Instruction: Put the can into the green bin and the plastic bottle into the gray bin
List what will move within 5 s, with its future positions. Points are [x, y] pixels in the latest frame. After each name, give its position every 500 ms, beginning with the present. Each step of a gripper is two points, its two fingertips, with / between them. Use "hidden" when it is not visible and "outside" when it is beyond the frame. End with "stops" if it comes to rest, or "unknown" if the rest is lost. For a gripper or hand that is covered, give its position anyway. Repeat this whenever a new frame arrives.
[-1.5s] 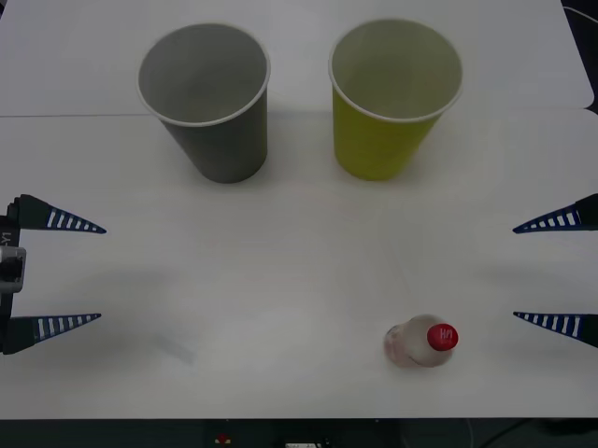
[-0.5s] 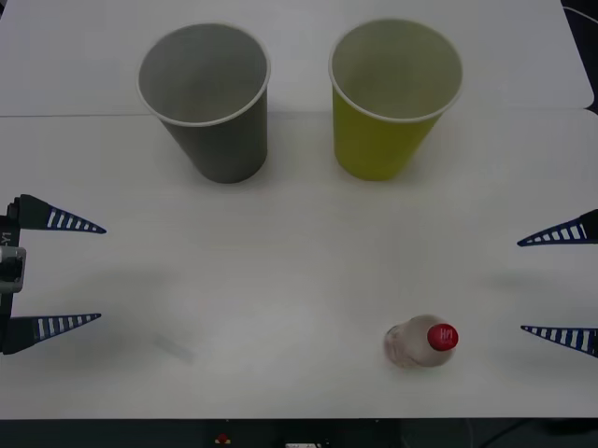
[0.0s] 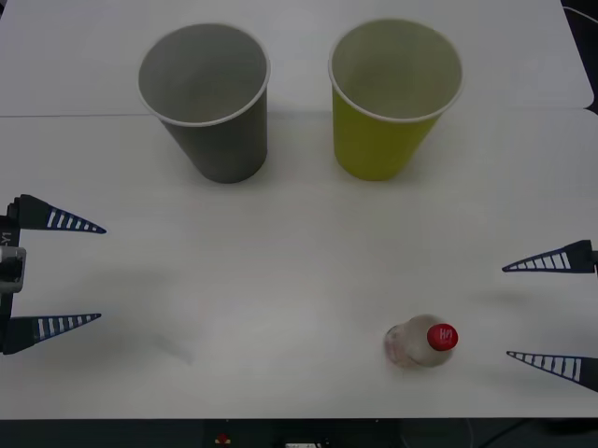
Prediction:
plastic bottle with red cap: [420, 342] [419, 341] [417, 340] [415, 340] [413, 339] [412, 338] [418, 329] [427, 316] [437, 303] [453, 272] [443, 227]
robot's right gripper: [514, 350]/[508, 273] [483, 363]/[484, 288] [451, 365]/[458, 295] [419, 364]/[429, 298] [402, 366]/[412, 300] [393, 371]/[403, 304] [392, 351]/[396, 322] [396, 333]/[398, 322] [412, 313]/[413, 300] [430, 284]/[431, 271] [415, 242]/[418, 230]

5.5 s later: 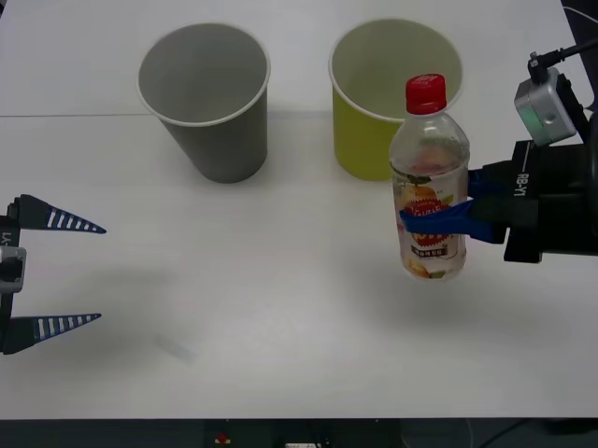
plastic bottle with red cap: [430, 184] [397, 113] [341, 53] [274, 20] [225, 16] [190, 26] [191, 44] [211, 102] [221, 129] stops
robot's right gripper: [402, 201]/[407, 191] [371, 134]/[377, 124] [317, 66]/[323, 57] [254, 21]/[262, 15] [201, 9]/[211, 3] [173, 22]/[182, 15] [161, 25]/[189, 5] [159, 23]/outside [203, 13]/outside [284, 43]/outside [366, 113]/[381, 50]

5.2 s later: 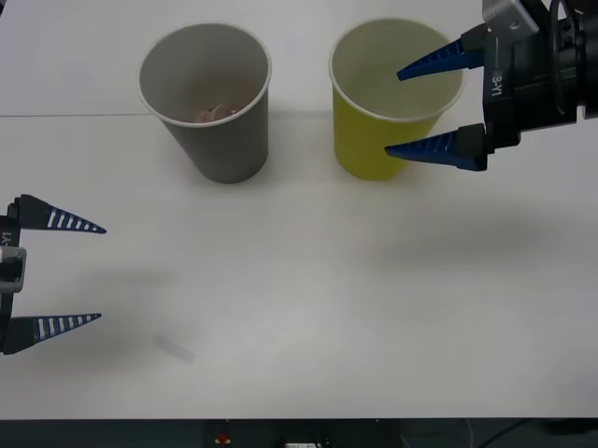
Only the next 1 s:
robot's right gripper: [391, 145]/[402, 77] [430, 209]/[433, 136] [469, 258]/[465, 181]

